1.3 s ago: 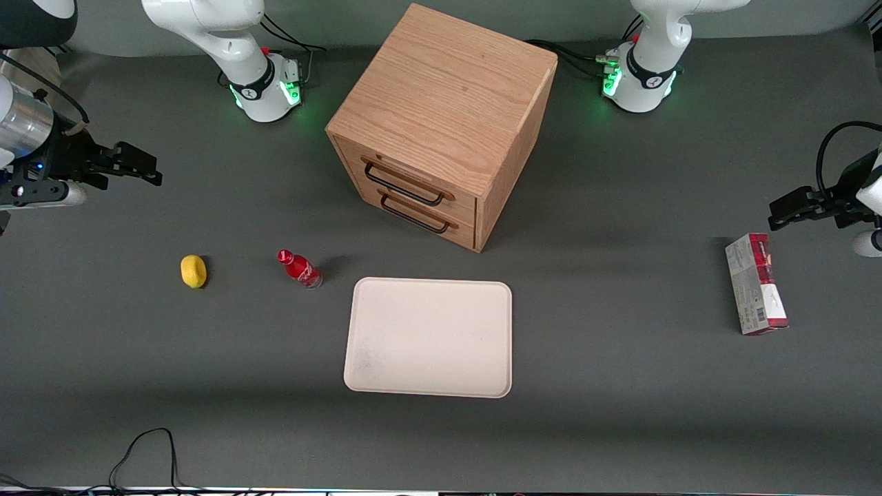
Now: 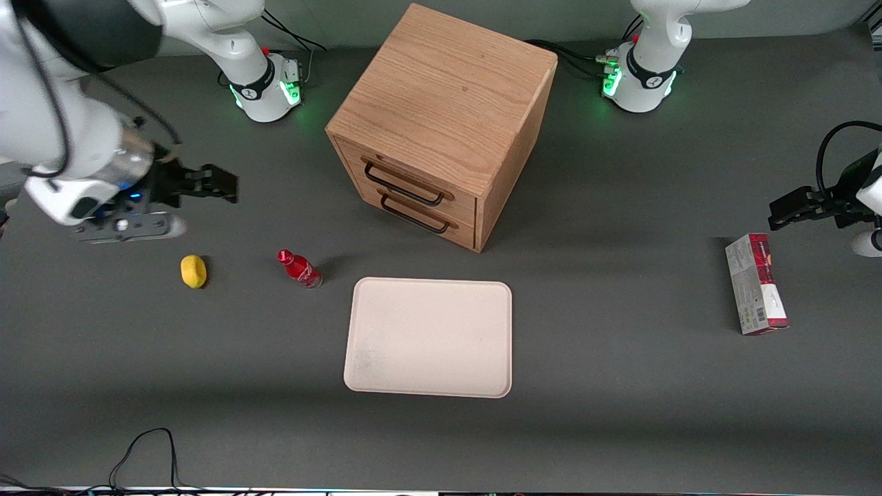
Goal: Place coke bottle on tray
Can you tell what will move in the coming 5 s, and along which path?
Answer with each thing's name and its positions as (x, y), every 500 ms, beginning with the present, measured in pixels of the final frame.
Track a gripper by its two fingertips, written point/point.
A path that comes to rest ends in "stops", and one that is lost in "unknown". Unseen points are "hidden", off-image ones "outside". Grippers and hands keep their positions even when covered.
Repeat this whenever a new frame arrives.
red coke bottle: (300, 269) (300, 269) (300, 269) (300, 269) (300, 269) (300, 269) (299, 268) (264, 251) (239, 246) (277, 293) (333, 345)
gripper: (181, 202)/(234, 197) (194, 202)/(246, 201) (233, 240)/(277, 240) (254, 257)/(294, 258) (265, 257)/(304, 256) (270, 257)/(303, 256) (280, 258)/(293, 257) (246, 243)/(261, 243) (194, 224)/(212, 225) (255, 286)/(270, 289) (313, 335)/(326, 341)

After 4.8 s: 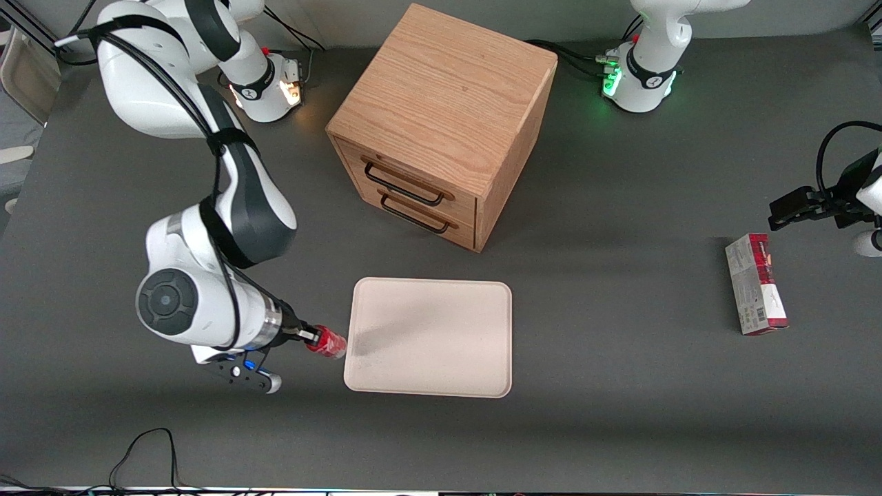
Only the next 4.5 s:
red coke bottle: (324, 340) (349, 352) (354, 358) stops
gripper: (301, 327)/(314, 332) (329, 337)/(342, 343) (336, 342)/(348, 348) (337, 342)/(349, 349) (327, 338)/(361, 355) (319, 334)/(357, 353) (249, 305)/(295, 313) (169, 233)/(217, 232) (147, 208)/(196, 203) (138, 203)/(188, 196)

